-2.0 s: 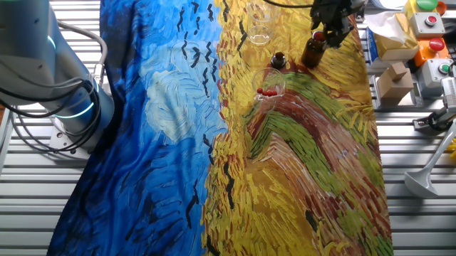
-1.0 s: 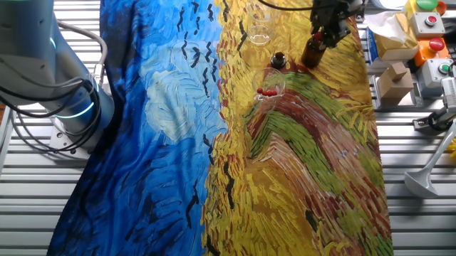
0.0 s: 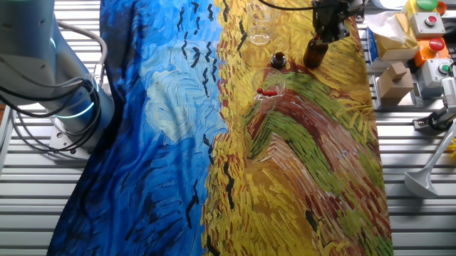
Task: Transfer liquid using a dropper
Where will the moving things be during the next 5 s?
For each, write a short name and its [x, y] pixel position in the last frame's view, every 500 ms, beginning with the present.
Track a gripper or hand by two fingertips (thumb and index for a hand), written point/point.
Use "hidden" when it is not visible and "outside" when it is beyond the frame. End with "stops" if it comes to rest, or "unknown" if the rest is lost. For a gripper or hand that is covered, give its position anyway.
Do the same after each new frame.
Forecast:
glass dropper with red bulb: [316, 45] [318, 38] [318, 33] [317, 31] [316, 30] [317, 30] [316, 29] [316, 28] [314, 24] [313, 25] [310, 28]
gripper: [316, 42]/[318, 44] [317, 37]/[318, 39] [316, 29]/[318, 32] [315, 24]/[316, 26] [315, 24]/[316, 26] [315, 24]/[316, 26] [314, 24]/[316, 26] [315, 24]/[316, 26] [313, 17]/[315, 19] [306, 20]/[307, 23] [307, 20]/[309, 22]

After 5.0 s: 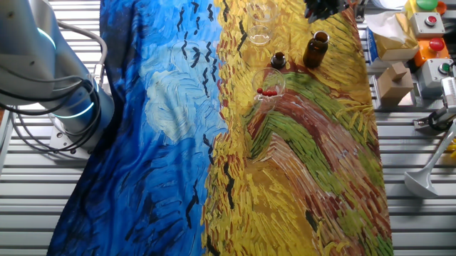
glass dropper with red bulb: [310, 28] [309, 28] [309, 28] [309, 28] [309, 28] [309, 28] [309, 28] [309, 28] [309, 27] [305, 24] [293, 17]
small cardboard box: [395, 82] [395, 82] [395, 82] [395, 82] [396, 81] [408, 58] [427, 20] hidden hidden hidden hidden
clear plastic tray: [396, 91] [396, 91] [396, 91] [396, 91] [397, 90] [408, 72] [426, 41] hidden hidden hidden hidden
human hand on the left: outside outside outside outside [435, 36]/[411, 54] [435, 28]/[411, 46] [435, 14]/[411, 32] outside outside outside outside
human hand on the right: outside outside [407, 67]/[410, 102] [412, 75]/[405, 110] [419, 75]/[406, 110] [425, 69]/[413, 95] [432, 58]/[425, 72] outside outside outside outside
gripper: [307, 20]/[309, 22] [307, 20]/[308, 22] [306, 20]/[308, 22] [307, 20]/[308, 22] [307, 20]/[308, 22] [306, 20]/[308, 22] [306, 20]/[308, 22] [306, 20]/[308, 22] [306, 20]/[308, 22] [299, 12]/[301, 14] [288, 5]/[290, 7]

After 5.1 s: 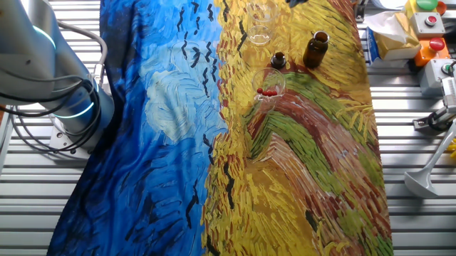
glass dropper with red bulb: [291, 16] [282, 11] [273, 7] [266, 4] [266, 4] [265, 4] [264, 4] [264, 4] [264, 6] [263, 10] [261, 15]
gripper: [289, 4]/[291, 6] [287, 5]/[289, 6] outside outside outside outside outside outside outside [262, 3]/[263, 5] [262, 6]/[263, 8]

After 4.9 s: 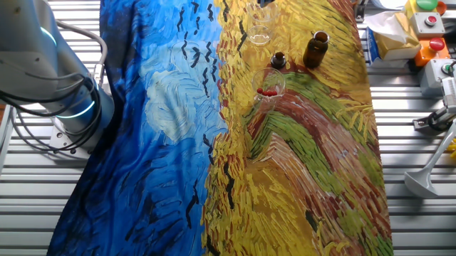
gripper: [261, 6]/[262, 8] [262, 6]/[263, 7] [262, 5]/[263, 7] [264, 9]/[266, 11] [265, 10]/[266, 12] [265, 9]/[267, 13] [264, 9]/[268, 14] [258, 9]/[262, 14] [250, 12]/[254, 17] stops

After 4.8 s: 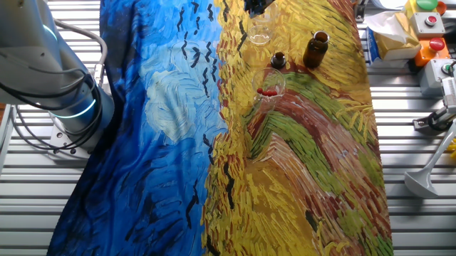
gripper: [248, 13]/[252, 18] [248, 14]/[250, 17] [249, 12]/[249, 13] [252, 8]/[252, 8] [251, 5]/[251, 5] [251, 5]/[251, 5] [253, 6]/[253, 6] [254, 9]/[254, 10] [254, 9]/[255, 9] [253, 6]/[256, 11] [250, 4]/[258, 14]

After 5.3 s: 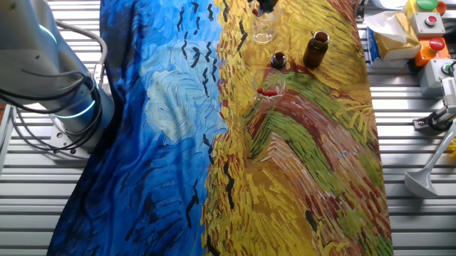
gripper: [253, 8]/[261, 18] [261, 17]/[265, 23] [263, 20]/[263, 20] [279, 42]/[279, 42] [281, 49]/[281, 49] [289, 60]/[289, 60] [304, 85]/[304, 85] [303, 85]/[303, 85] [307, 100]/[307, 100] [315, 124]/[315, 124] [318, 137]/[318, 137]

